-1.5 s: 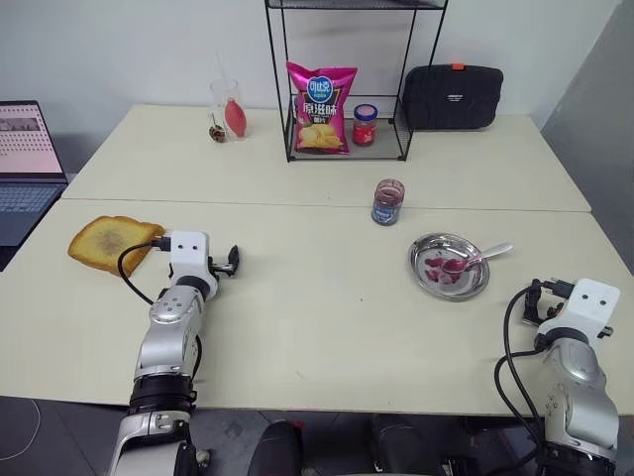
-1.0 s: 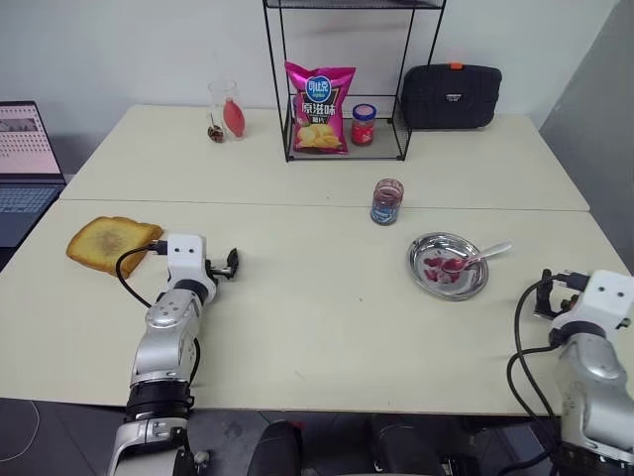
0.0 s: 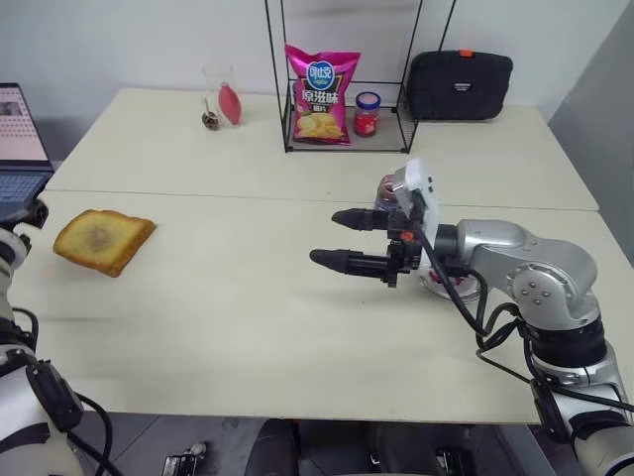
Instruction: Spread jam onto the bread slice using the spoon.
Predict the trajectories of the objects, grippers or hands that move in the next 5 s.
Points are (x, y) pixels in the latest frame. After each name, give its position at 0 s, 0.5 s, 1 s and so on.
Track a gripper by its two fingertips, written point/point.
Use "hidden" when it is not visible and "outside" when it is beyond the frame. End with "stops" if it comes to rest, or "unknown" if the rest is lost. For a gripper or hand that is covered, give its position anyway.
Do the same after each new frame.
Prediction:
toasted bread slice: (104, 241) (111, 237) (119, 233) (141, 234) (231, 251) (322, 267) (344, 267) (346, 268) (337, 270) (330, 268) (329, 268)
metal spoon: hidden hidden hidden hidden hidden (481, 263) hidden (487, 263) (478, 257) (469, 252) (465, 248)
left gripper: (44, 205)/(20, 198) (74, 221)/(58, 213) (105, 237)/(95, 227) (140, 249)/(138, 241) (224, 260)/(225, 252) (307, 271)/(312, 263) (325, 264)/(334, 258) (323, 251)/(307, 220) (372, 278)/(366, 234) stops
right gripper: (309, 255)/(331, 217) (313, 252)/(336, 216) (317, 250)/(342, 215) (324, 251)/(351, 217) (347, 266)/(375, 233) (370, 281)/(399, 250) (384, 284)/(418, 257) (485, 270)/(526, 278) (513, 251)/(510, 240) (494, 242)/(492, 232) (482, 234)/(481, 227)

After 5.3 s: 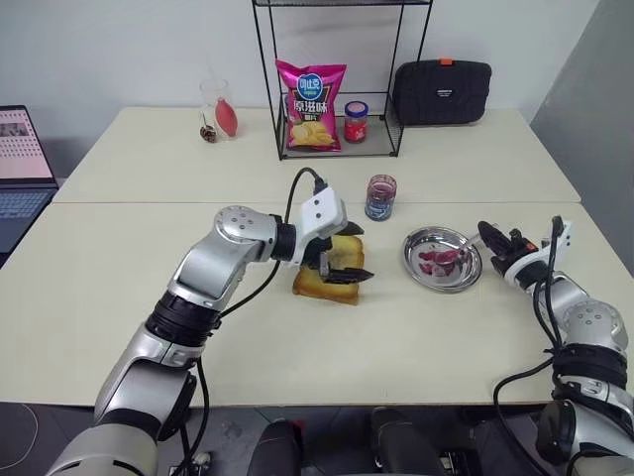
metal spoon: (465, 245) (452, 201) (428, 175) (401, 150) (396, 155) (390, 167) (387, 180) (394, 173) (401, 167) (405, 157) (351, 209)
left gripper: (374, 275)/(365, 232) (327, 278)/(308, 244) (342, 253)/(316, 224) (353, 234)/(322, 207) (343, 235)/(311, 209) (335, 235)/(304, 209) (335, 231)/(303, 205) (339, 226)/(307, 200) (341, 228)/(309, 202) (337, 231)/(307, 203) (310, 291)/(276, 260)
right gripper: (481, 229)/(479, 222) (467, 176)/(465, 169) (440, 151)/(440, 145) (411, 127)/(413, 121) (400, 129)/(403, 124) (387, 145)/(390, 140) (382, 164)/(386, 160) (394, 158)/(398, 154) (409, 150)/(411, 144) (421, 138)/(423, 131) (347, 187)/(353, 181)

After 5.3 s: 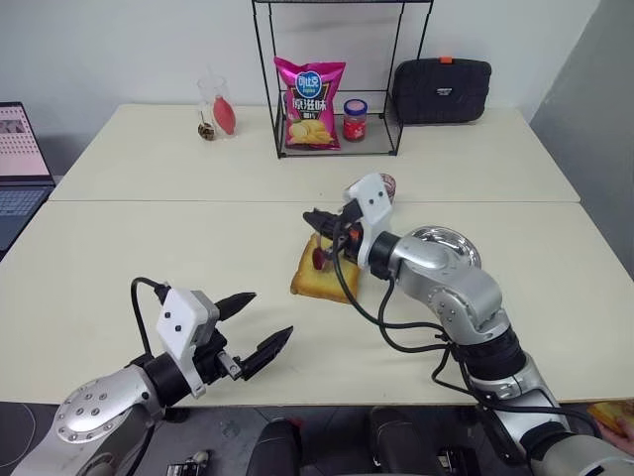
metal spoon: (318, 240) (326, 242) (339, 232) (342, 228) (330, 230) (346, 233) (333, 232) (351, 247) (415, 239) (484, 239) (467, 247)
left gripper: (293, 326)/(257, 294) (290, 327)/(252, 295) (290, 317)/(253, 286) (303, 303)/(266, 272) (316, 295)/(278, 264) (311, 305)/(273, 274) (299, 324)/(262, 292) (300, 310)/(265, 277) (331, 285)/(307, 248) (371, 269)/(362, 226) (379, 275)/(370, 233)
right gripper: (303, 216)/(311, 211) (311, 219)/(319, 214) (325, 211)/(333, 206) (330, 205)/(337, 201) (329, 204)/(331, 199) (350, 206)/(352, 201) (338, 206)/(340, 200) (354, 223)/(356, 218) (424, 217)/(427, 212) (499, 218)/(503, 212) (483, 230)/(487, 224)

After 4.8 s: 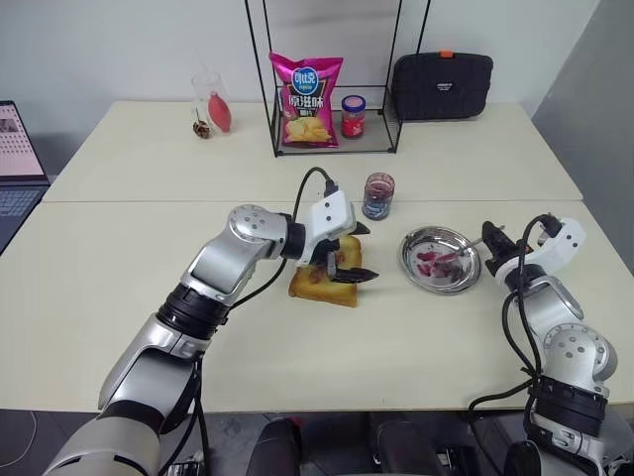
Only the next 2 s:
metal spoon: (469, 246) (466, 249) (474, 255) stops
left gripper: (379, 275)/(371, 232) (377, 277)/(369, 234) (375, 272)/(365, 230) (368, 261)/(354, 220) (286, 257)/(274, 217)
right gripper: (483, 228)/(487, 222) (481, 233)/(485, 227) (493, 253)/(495, 243) (506, 208)/(545, 225) (482, 254)/(525, 234)

